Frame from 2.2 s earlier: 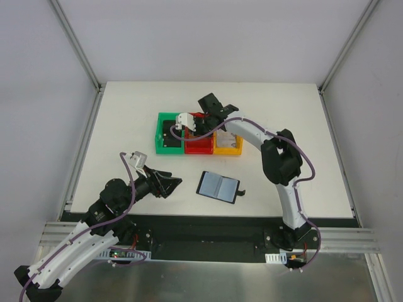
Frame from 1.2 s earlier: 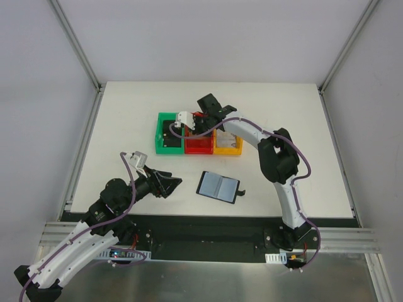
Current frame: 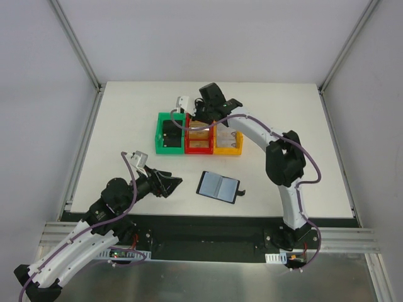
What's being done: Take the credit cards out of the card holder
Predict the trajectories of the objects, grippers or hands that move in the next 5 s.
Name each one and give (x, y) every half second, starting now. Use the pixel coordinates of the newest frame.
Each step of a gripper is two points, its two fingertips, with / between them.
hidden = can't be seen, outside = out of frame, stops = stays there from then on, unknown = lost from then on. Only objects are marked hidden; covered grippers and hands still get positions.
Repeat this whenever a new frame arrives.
robot's left gripper: (171, 173)/(181, 178) (173, 175)/(184, 179) (184, 181)/(194, 184) (194, 187)/(203, 189) (202, 182)/(210, 183) (205, 183)/(213, 184) (204, 184)/(212, 186) (203, 185)/(211, 186) (203, 185)/(211, 186) stops
robot's right gripper: (201, 118)/(201, 115) (207, 120)/(209, 115) (232, 154)/(251, 149) (232, 182)/(240, 179) (234, 188)/(236, 187) (235, 193)/(237, 192) (232, 192)/(244, 190) (241, 190)/(255, 189) (242, 192)/(251, 192) (243, 190)/(248, 190) (244, 190)/(244, 190)

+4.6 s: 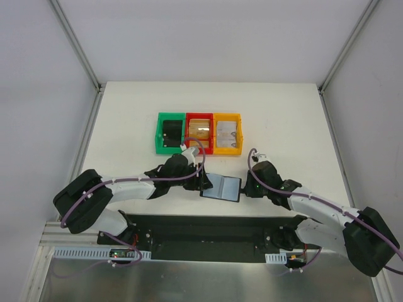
robot's left gripper: (204, 184)/(213, 185) (207, 183)/(216, 184) (207, 184)/(216, 185) (206, 182)/(216, 183) (205, 184)/(215, 185) (216, 189)/(224, 191) (225, 189)/(233, 192) (216, 187)/(226, 190) (207, 186)/(218, 189) (209, 187)/(220, 189) (210, 185)/(221, 188)

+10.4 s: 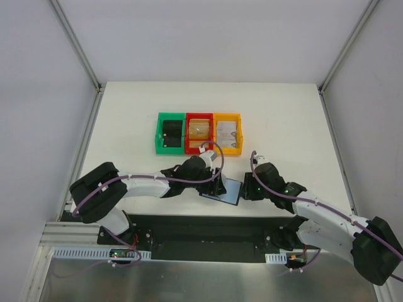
robot's left gripper: (215, 188)/(226, 191) (223, 187)/(233, 191) (232, 192)/(242, 196) (208, 172)/(217, 175) (208, 183)/(211, 184) (206, 188)/(209, 188) (209, 191)/(210, 191) (204, 188)/(208, 189) (201, 187)/(206, 187) (201, 186)/(205, 186) (209, 184)/(209, 184)
robot's right gripper: (240, 193)/(245, 193) (239, 194)/(246, 193) (248, 191)/(257, 191) (243, 187)/(251, 187) (229, 191)/(234, 190) (223, 186)/(229, 186) (218, 185)/(224, 185) (220, 184)/(226, 185) (215, 183)/(221, 184) stops

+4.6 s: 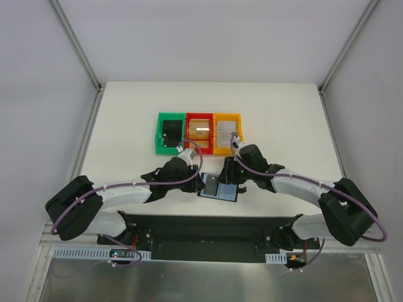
robot's right gripper: (217, 180)/(224, 179) (217, 182)/(222, 183) (215, 181)/(220, 183) stops

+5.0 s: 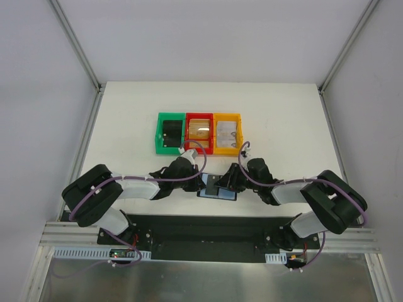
black credit card: (213, 186) (212, 184) (212, 184) (213, 184) (214, 184) (215, 184) (216, 184) (216, 183) (217, 183) (221, 182) (225, 182)
robot's right gripper: (214, 183)/(218, 185) (215, 182)/(216, 183) (216, 182)/(216, 182) (218, 183)/(218, 183) (219, 182)/(219, 182) (218, 182)/(220, 183) (217, 182)/(219, 183) (217, 181)/(218, 182) (218, 182)/(218, 182) (222, 181)/(222, 181) (228, 181)/(228, 181)

